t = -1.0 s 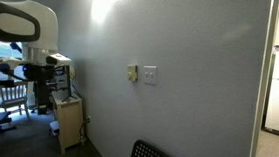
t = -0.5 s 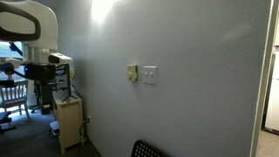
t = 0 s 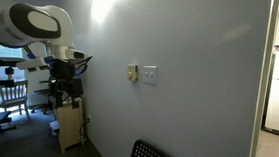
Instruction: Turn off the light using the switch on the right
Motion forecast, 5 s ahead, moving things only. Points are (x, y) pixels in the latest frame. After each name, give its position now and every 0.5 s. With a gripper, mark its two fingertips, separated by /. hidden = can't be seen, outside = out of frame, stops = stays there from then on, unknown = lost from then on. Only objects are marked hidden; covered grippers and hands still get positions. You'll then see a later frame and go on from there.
gripper: (76, 107)/(61, 106) (97, 99)/(78, 102) (97, 98)/(78, 102) (115, 85)/(98, 95) (132, 73)/(119, 85) (143, 68)/(131, 79) (142, 70)/(131, 81) (141, 71)/(133, 82) (146, 71)/(140, 82) (150, 72)/(145, 83) (151, 74)/(144, 84)

